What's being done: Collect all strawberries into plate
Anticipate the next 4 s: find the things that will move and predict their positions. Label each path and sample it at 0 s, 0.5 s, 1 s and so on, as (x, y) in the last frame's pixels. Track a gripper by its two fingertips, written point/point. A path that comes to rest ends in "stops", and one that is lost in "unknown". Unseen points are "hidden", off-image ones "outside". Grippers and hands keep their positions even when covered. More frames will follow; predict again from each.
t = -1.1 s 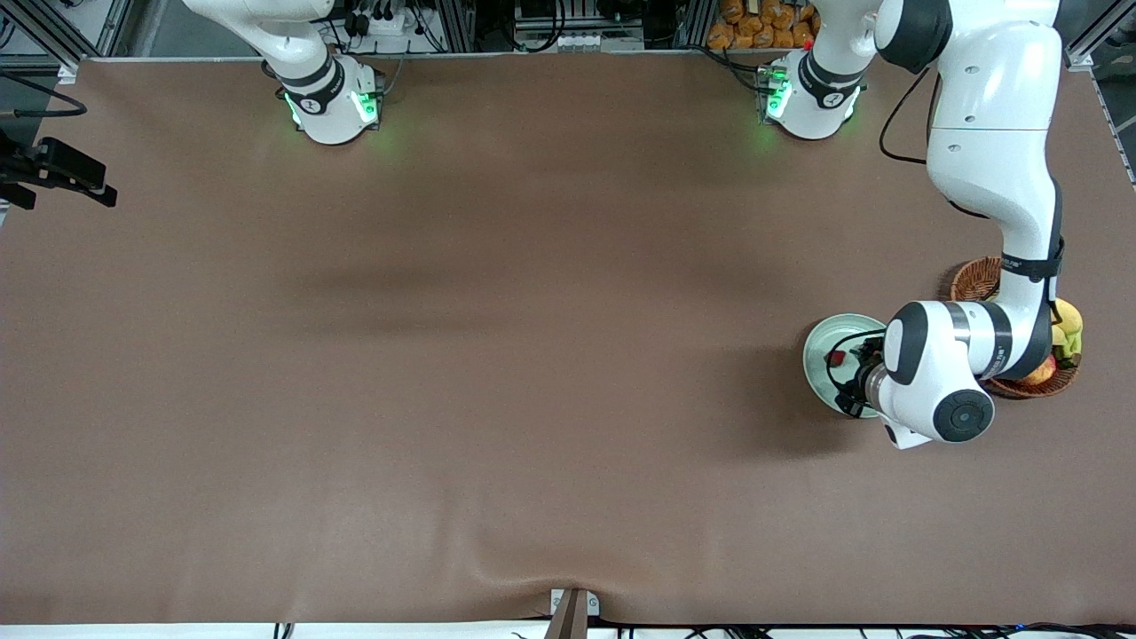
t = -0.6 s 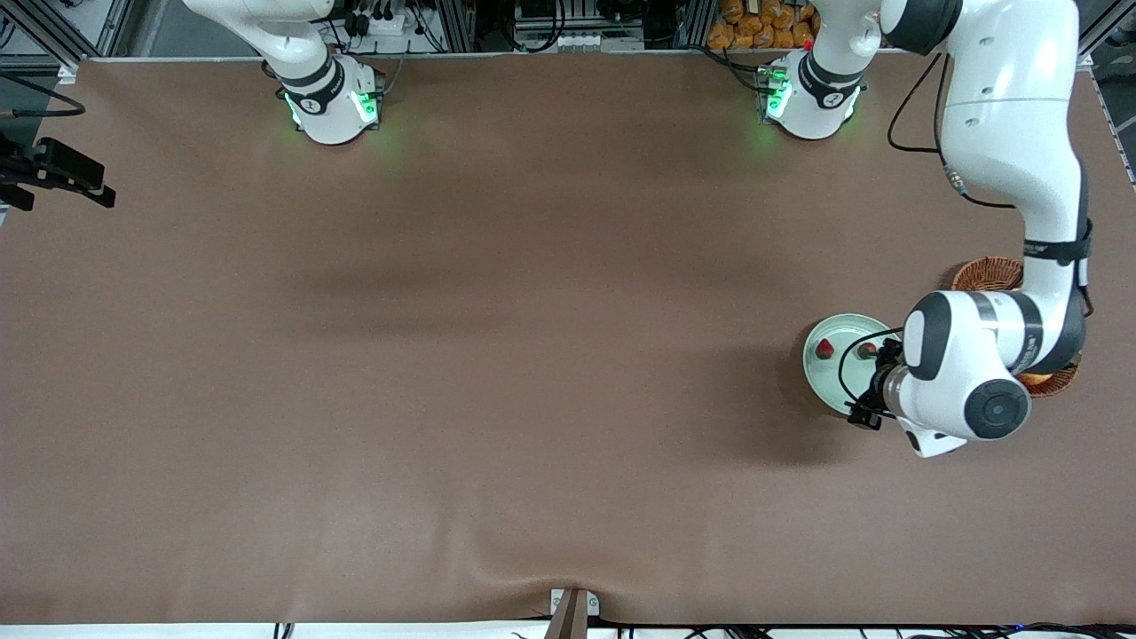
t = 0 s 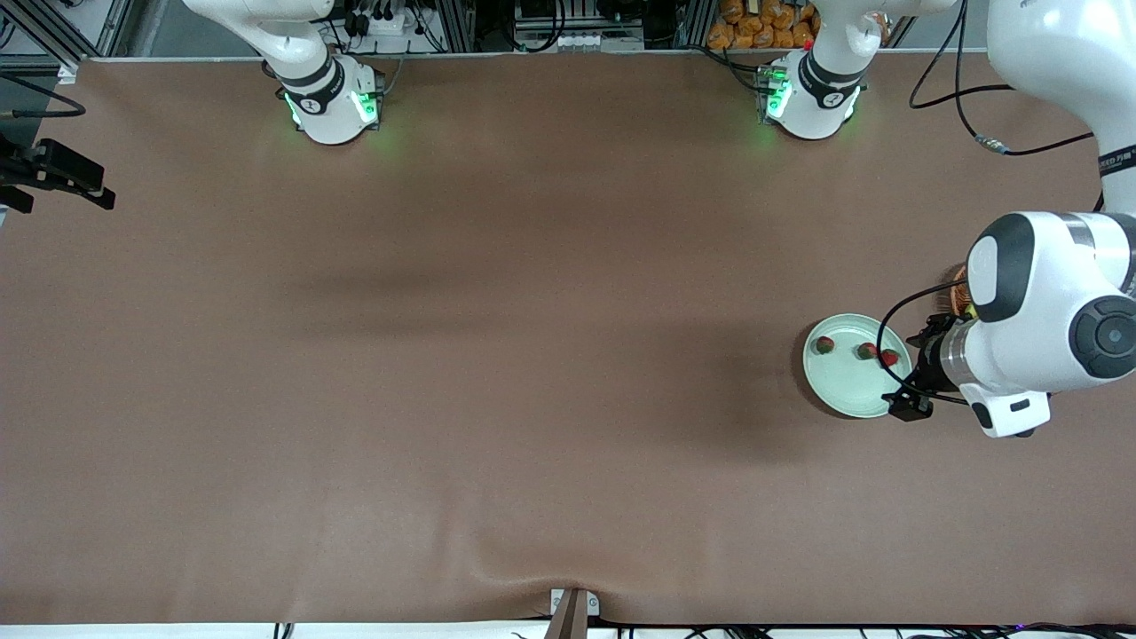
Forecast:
robot's left gripper: (889, 397)/(911, 345) (896, 378)/(940, 338) (898, 356)/(950, 319) (900, 338)/(965, 314) (930, 303)/(1003, 287) (946, 268)/(1022, 259) (953, 246)/(1030, 240) (944, 234)/(1019, 230) (946, 224)/(1022, 221)

